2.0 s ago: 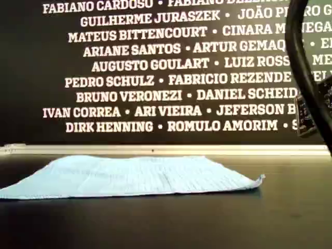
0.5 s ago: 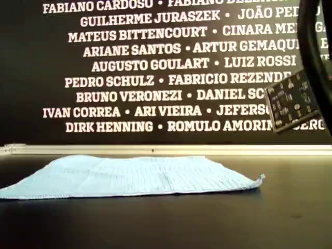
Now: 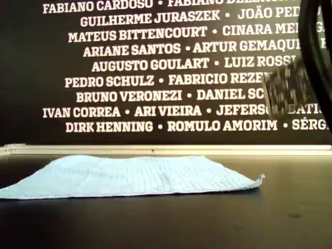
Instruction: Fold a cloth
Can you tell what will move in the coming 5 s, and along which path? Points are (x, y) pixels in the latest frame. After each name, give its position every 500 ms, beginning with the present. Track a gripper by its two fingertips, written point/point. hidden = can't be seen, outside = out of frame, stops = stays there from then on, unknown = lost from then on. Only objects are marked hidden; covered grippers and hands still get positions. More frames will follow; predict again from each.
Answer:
left gripper: outside outside outside outside outside (0, 200)/(11, 182) (6, 199)/(26, 177) (8, 193)/(30, 174) (9, 193)/(28, 176) (12, 194)/(18, 185) (10, 195)/(15, 186)
right gripper: outside outside (274, 167)/(269, 146) (265, 177)/(259, 157) (249, 194)/(242, 176) (241, 192)/(235, 174) (238, 190)/(234, 172) (238, 189)/(234, 172) (238, 189)/(235, 175) (240, 189)/(238, 181) (243, 183)/(241, 175)

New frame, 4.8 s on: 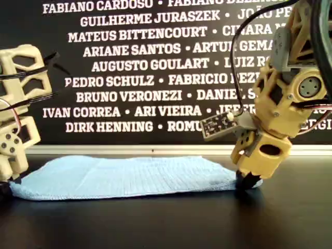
light blue cloth: (130, 176) (139, 174) (143, 179) (146, 181) (146, 174) (146, 167) (146, 165) (149, 164) (153, 159) (147, 167) (147, 167)
left gripper: (10, 196)/(16, 186) (8, 195)/(15, 186) outside outside outside (37, 159)/(44, 154) (71, 142)/(76, 139) (85, 148)/(90, 144) (83, 142)/(88, 138) (83, 141)/(92, 130) (54, 93)/(64, 83)
right gripper: (240, 189)/(238, 181) (248, 175)/(246, 167) (255, 191)/(253, 182) (259, 198)/(256, 189) (249, 168)/(247, 161) (239, 139)/(237, 134) (229, 143)/(227, 139) (226, 135)/(224, 132) (233, 139)/(231, 135) (235, 139)/(229, 130) (243, 79)/(237, 69)

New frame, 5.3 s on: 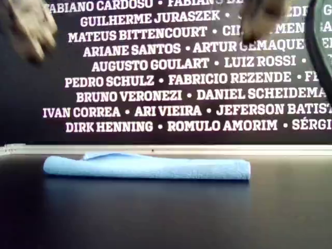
left gripper: (37, 64)/(48, 56) outside outside outside outside outside outside outside outside outside (32, 176)/(47, 156)
right gripper: (247, 44)/(242, 33) outside outside outside (318, 75)/(311, 48) (323, 89)/(316, 62) (319, 87)/(312, 61) (301, 95)/(293, 69) (276, 128)/(270, 102) (251, 161)/(246, 134) (240, 181)/(236, 156)

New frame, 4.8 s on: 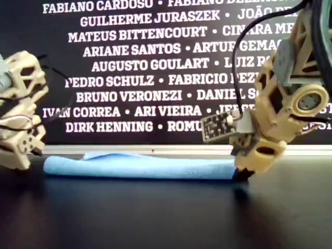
light blue cloth: (147, 167) (147, 167) (147, 167) (147, 167) (145, 167) (142, 168) (140, 173) (139, 178) (141, 183) stops
left gripper: (24, 175)/(41, 155) (44, 178)/(57, 156) (50, 176)/(61, 156) (54, 175)/(61, 162) (50, 176)/(54, 167) (26, 172)/(32, 162) (15, 177)/(20, 166) (4, 181)/(8, 171) outside outside outside
right gripper: (236, 181)/(232, 154) (245, 182)/(242, 158) (241, 180)/(237, 158) (238, 179)/(236, 163) (238, 180)/(236, 171) (246, 177)/(244, 168) (252, 179)/(250, 169) (258, 181)/(256, 171) (262, 136)/(259, 126) (278, 101)/(273, 87) (301, 94)/(295, 74)

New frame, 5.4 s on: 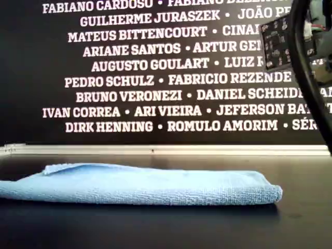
light blue cloth: (142, 185) (142, 185) (142, 185) (142, 185) (142, 185) (142, 185) (143, 185) (141, 182) (136, 177) (117, 176) (88, 178)
right gripper: (320, 88)/(313, 63) (326, 106)/(319, 81) (310, 149)/(301, 119) (299, 184)/(287, 150) (287, 209)/(275, 172) (272, 207)/(261, 175) (266, 206)/(258, 182) (245, 190)/(242, 176) (198, 153)/(194, 145) (133, 142)/(128, 137) (57, 150)/(49, 145)

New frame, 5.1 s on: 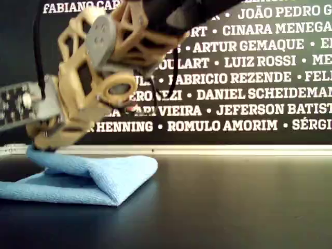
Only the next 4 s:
right gripper: (41, 151)/(34, 147) (40, 145)/(30, 120) (142, 78)/(136, 54) (281, 81)/(272, 55) outside outside outside outside outside

